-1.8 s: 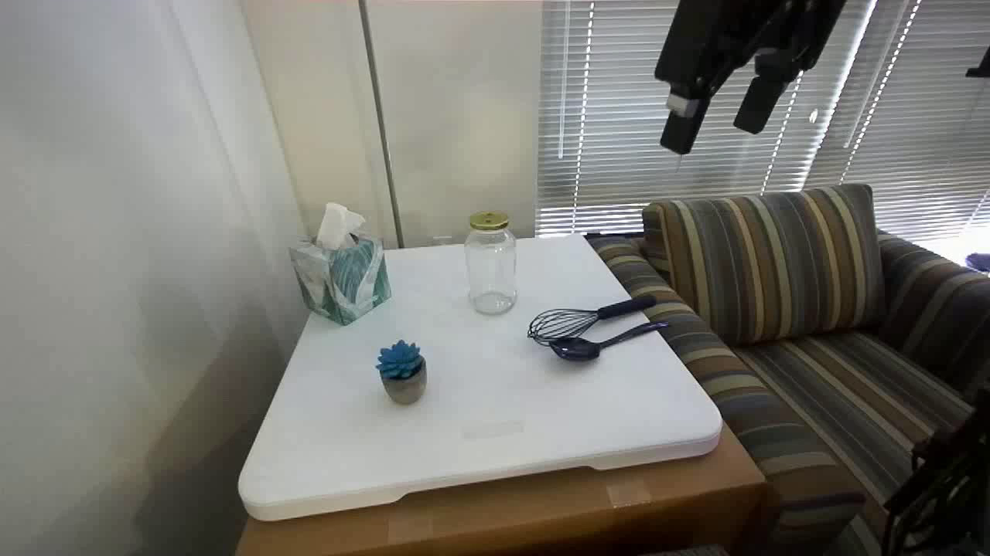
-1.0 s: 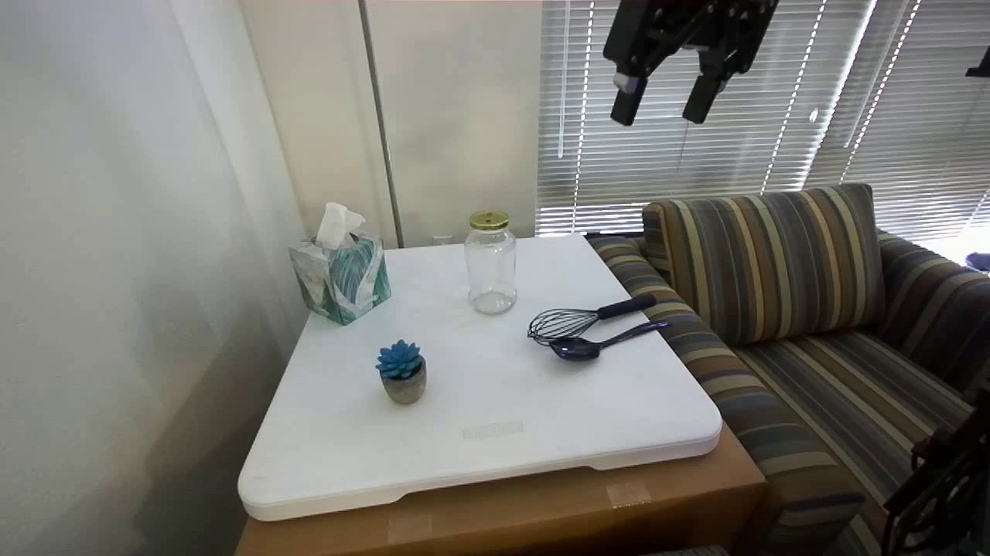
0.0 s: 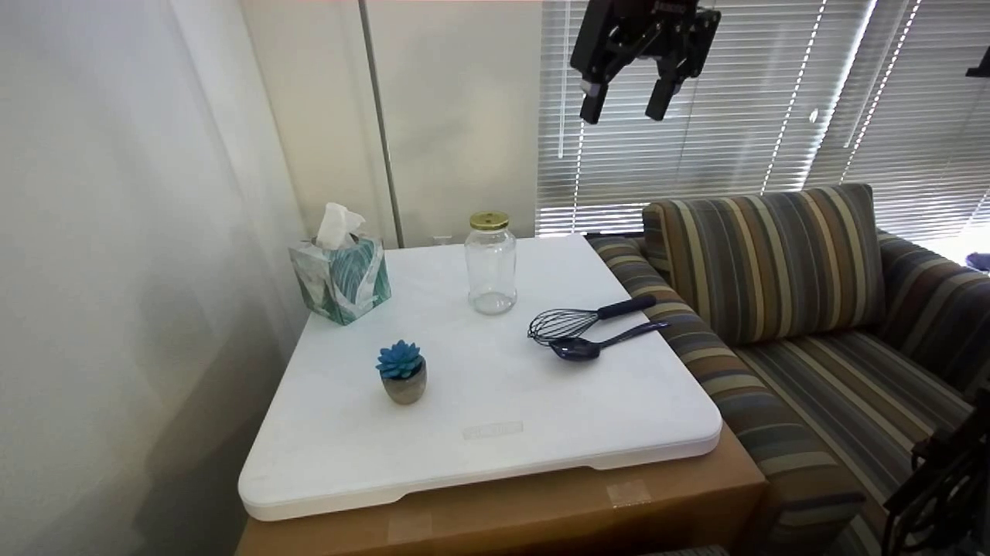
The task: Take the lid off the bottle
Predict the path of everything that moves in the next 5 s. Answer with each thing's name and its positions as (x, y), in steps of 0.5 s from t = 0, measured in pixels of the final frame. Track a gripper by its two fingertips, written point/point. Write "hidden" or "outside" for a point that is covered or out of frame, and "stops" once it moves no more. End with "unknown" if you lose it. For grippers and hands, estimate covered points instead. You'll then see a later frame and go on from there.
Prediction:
gripper: (648, 114)/(589, 118) (587, 113)/(544, 116) (537, 129)/(506, 137) (527, 134)/(498, 144) (528, 145)/(505, 164) (511, 169)/(495, 188) (499, 184)/(489, 204) (493, 202)/(486, 221) (494, 212)/(488, 231) stops

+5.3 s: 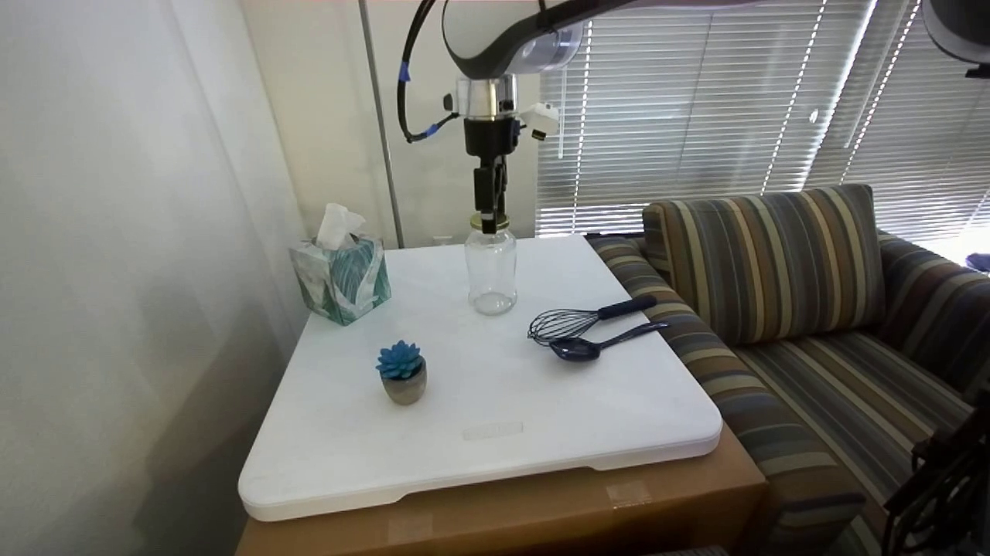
gold jar lid: (489, 221) (487, 221) (486, 221) (472, 213) (458, 205) (443, 204) (429, 231) (433, 256) (435, 264) (437, 270) (439, 271)
gripper: (498, 214)/(492, 232) (498, 217)/(492, 235) (496, 218)/(490, 232) (491, 209)/(485, 224) (481, 196)/(475, 211) (449, 200)/(444, 217) (438, 225)/(431, 244) (450, 252)/(434, 273) (461, 265)/(442, 285) (449, 267)/(428, 289) (447, 274)/(419, 298)

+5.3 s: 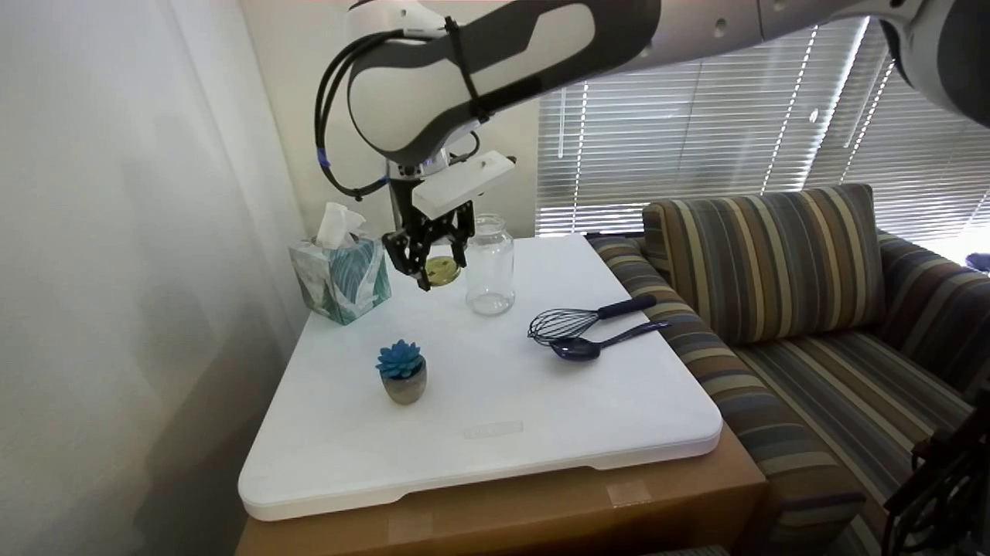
gold jar lid: (441, 272) (447, 304) (453, 337) (464, 343) (469, 344) (470, 349) stops
gripper: (458, 266)/(427, 287) (464, 292)/(431, 314) (475, 331)/(441, 353) (487, 341)/(450, 357) (489, 344)/(452, 358) (499, 352)/(452, 367) (507, 360)/(454, 375) (513, 356)/(460, 372) (509, 313)/(456, 328) (482, 281)/(425, 293) (472, 234)/(412, 245)

